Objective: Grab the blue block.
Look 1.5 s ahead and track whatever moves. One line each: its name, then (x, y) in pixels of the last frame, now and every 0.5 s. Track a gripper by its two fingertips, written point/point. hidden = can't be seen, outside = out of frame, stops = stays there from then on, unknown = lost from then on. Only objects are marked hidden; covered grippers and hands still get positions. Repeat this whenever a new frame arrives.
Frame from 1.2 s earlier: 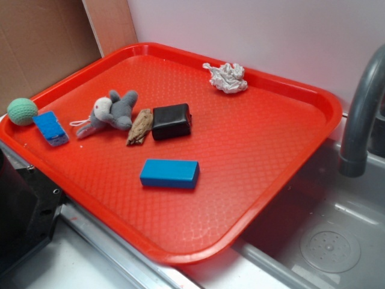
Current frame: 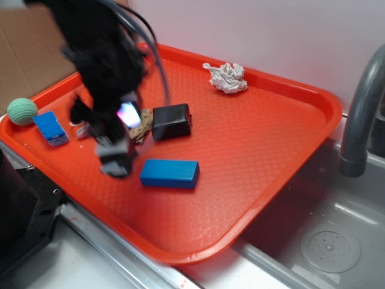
smooth blue rectangular block: (170, 173) (170, 173) (126, 126) (70, 34)
robot's right gripper: (129, 121)/(124, 157) (178, 162)/(169, 199) (146, 139)/(141, 165) (66, 25)/(77, 41)

